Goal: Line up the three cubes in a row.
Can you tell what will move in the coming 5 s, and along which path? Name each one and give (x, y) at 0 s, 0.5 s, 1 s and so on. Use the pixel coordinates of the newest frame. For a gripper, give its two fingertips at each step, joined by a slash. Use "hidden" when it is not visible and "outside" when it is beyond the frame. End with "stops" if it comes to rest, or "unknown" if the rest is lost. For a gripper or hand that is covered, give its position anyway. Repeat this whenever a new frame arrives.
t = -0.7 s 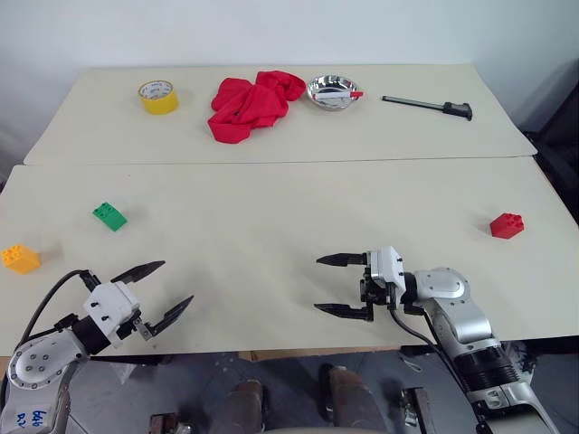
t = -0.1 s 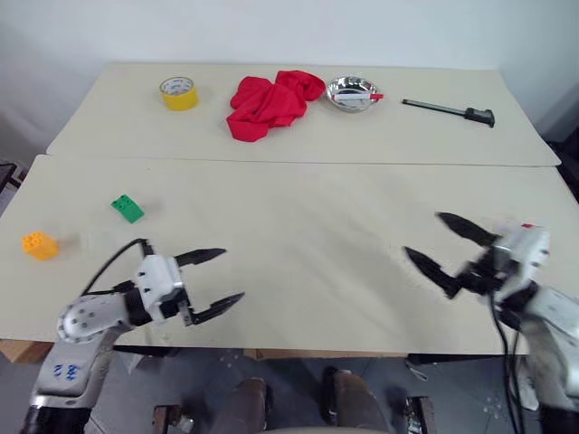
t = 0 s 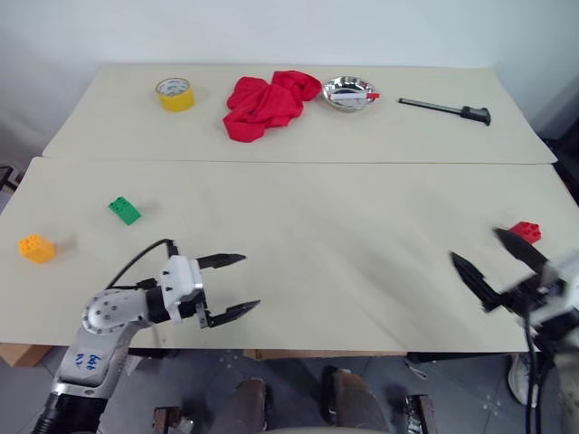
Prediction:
red cube: (525, 234) (518, 230) (511, 227) (441, 242) (337, 269) (328, 269) stops
green cube: (125, 211) (122, 212) (119, 214) (117, 215) (116, 215) (114, 216) (121, 213) (125, 211) (123, 210) (168, 228) (242, 257)
yellow cube: (37, 249) (35, 251) (32, 254) (29, 256) (27, 257) (24, 259) hidden hidden (34, 250) (33, 252) (31, 254)
left gripper: (247, 257)/(261, 300) (258, 252)/(271, 297) (269, 248)/(281, 293) (266, 249)/(279, 294) (244, 255)/(262, 296) (201, 249)/(229, 282) (105, 236)/(154, 236) (65, 223)/(118, 203) (106, 214)/(130, 201) (161, 225)/(171, 225) (239, 247)/(243, 263)
right gripper: (493, 229)/(450, 252) (500, 225)/(466, 241) (508, 220)/(482, 230) (446, 233)/(431, 245) (341, 256)/(336, 281) (333, 244)/(332, 281) (349, 223)/(347, 265) (356, 211)/(354, 257) (352, 215)/(351, 262) (370, 225)/(365, 271) (398, 238)/(387, 284)

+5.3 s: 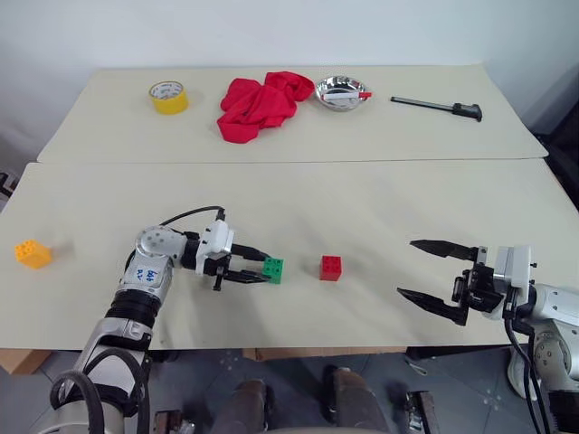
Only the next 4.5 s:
yellow cube: (33, 254) (29, 256) (39, 249) (34, 250) (37, 246) (54, 231) (220, 276) (218, 260) (214, 271) (207, 273)
left gripper: (271, 257)/(272, 278) (261, 234)/(261, 278) (11, 312)/(64, 298) (2, 274)/(24, 258) (13, 254)/(32, 241) (34, 232)/(60, 225) (222, 262)/(223, 285) (221, 246)/(223, 267) (211, 256)/(211, 281) (177, 254)/(177, 295)
right gripper: (409, 242)/(396, 288) (390, 235)/(380, 283) (337, 222)/(337, 272) (333, 221)/(333, 271) (333, 223)/(333, 274) (337, 226)/(334, 276) (370, 244)/(364, 292) (382, 241)/(373, 288) (380, 237)/(371, 284) (374, 238)/(369, 285)

